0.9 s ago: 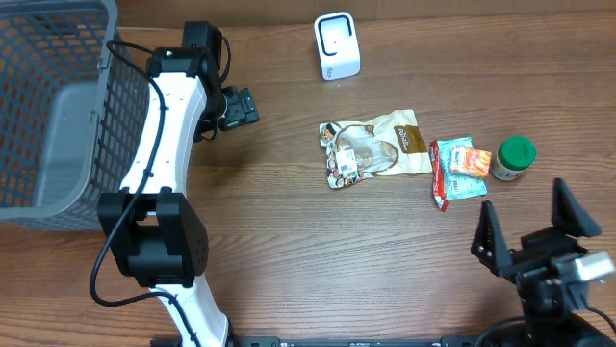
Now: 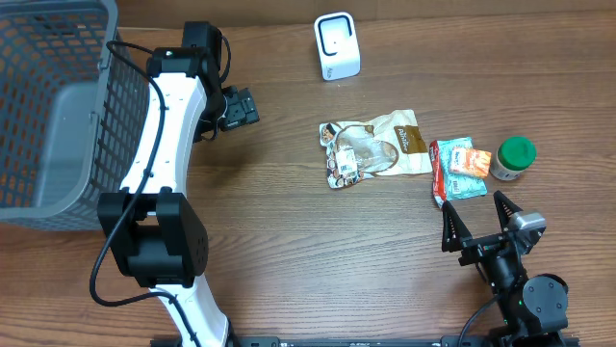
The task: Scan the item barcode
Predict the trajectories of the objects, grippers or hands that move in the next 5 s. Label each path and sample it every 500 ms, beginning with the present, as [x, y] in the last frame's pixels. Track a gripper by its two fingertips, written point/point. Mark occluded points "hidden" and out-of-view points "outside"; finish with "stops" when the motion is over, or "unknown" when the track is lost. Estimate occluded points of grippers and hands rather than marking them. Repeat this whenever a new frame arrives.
robot's left gripper: [205, 136]/[249, 121] [205, 136]/[249, 121] [205, 136]/[249, 121] [221, 128]/[267, 117] [230, 112]/[292, 109] [209, 124]/[274, 120] [157, 202]/[219, 189] [174, 234]/[228, 222] [172, 188]/[226, 194] [191, 189]/[240, 194] [206, 202]/[253, 205]

